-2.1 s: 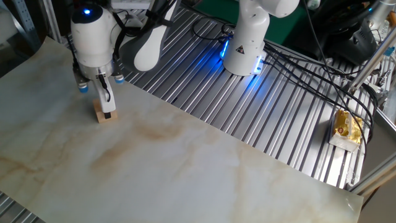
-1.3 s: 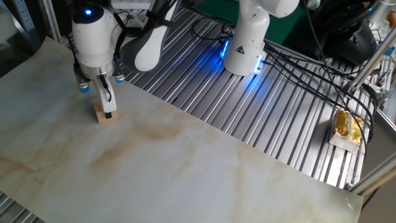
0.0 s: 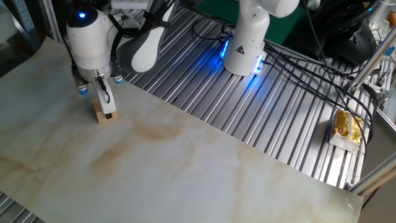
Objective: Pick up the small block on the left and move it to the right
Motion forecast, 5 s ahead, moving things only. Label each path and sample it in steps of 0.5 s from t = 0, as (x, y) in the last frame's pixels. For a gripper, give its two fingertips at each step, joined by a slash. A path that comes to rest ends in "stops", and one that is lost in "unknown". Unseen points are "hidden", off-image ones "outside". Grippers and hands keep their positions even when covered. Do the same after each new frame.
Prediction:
small wooden block: (105, 110) (105, 110) (105, 110) (105, 110) (105, 110) (105, 110) (105, 109) (105, 109) (103, 103) (103, 100) (103, 98)
gripper: (102, 98)/(109, 117) (101, 99)/(109, 117) (101, 99)/(109, 117) (101, 99)/(109, 117) (101, 99)/(109, 117) (101, 99)/(109, 117) (101, 99)/(109, 117) (102, 101)/(107, 113) (100, 97)/(106, 108) (100, 94)/(106, 106) (99, 90)/(106, 102)

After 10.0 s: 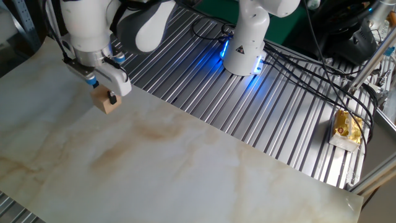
small wooden block: (106, 98) (113, 103) (127, 109) (138, 111) (151, 113) (160, 113) (173, 113) (178, 113) (181, 113) (184, 112) (184, 112)
gripper: (98, 92)/(111, 101) (104, 97)/(118, 105) (116, 102)/(129, 111) (131, 106)/(144, 115) (144, 107)/(158, 116) (152, 107)/(166, 116) (166, 107)/(180, 116) (172, 108)/(186, 117) (179, 107)/(192, 117) stops

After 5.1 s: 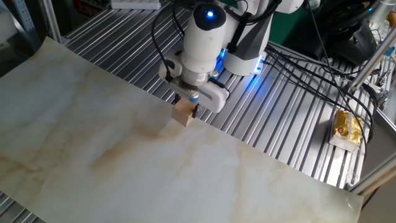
small wooden block: (184, 111) (184, 111) (185, 112) (189, 113) (203, 115) (220, 122) (219, 128) (221, 134) (225, 138) (224, 143) (225, 150)
gripper: (179, 106)/(193, 115) (178, 107)/(193, 115) (178, 107)/(193, 115) (181, 108)/(197, 115) (194, 110)/(209, 117) (211, 116)/(227, 124) (210, 124)/(226, 133) (215, 129)/(231, 138) (219, 132)/(235, 141) (217, 138)/(233, 148) (221, 143)/(236, 154)

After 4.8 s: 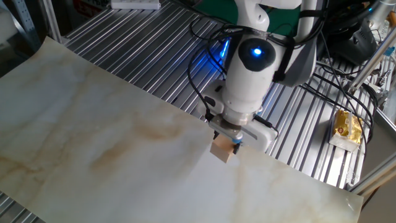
small wooden block: (223, 147) (228, 154) (231, 156) (231, 159) (230, 163) stops
gripper: (217, 139)/(233, 150) (223, 146)/(239, 156) (227, 149)/(243, 160) (225, 154)/(242, 163) (222, 157)/(239, 166) (222, 157)/(239, 167) (221, 157)/(238, 167) (221, 157)/(237, 166) (221, 156)/(238, 165) (222, 157)/(238, 166) (222, 160)/(238, 169)

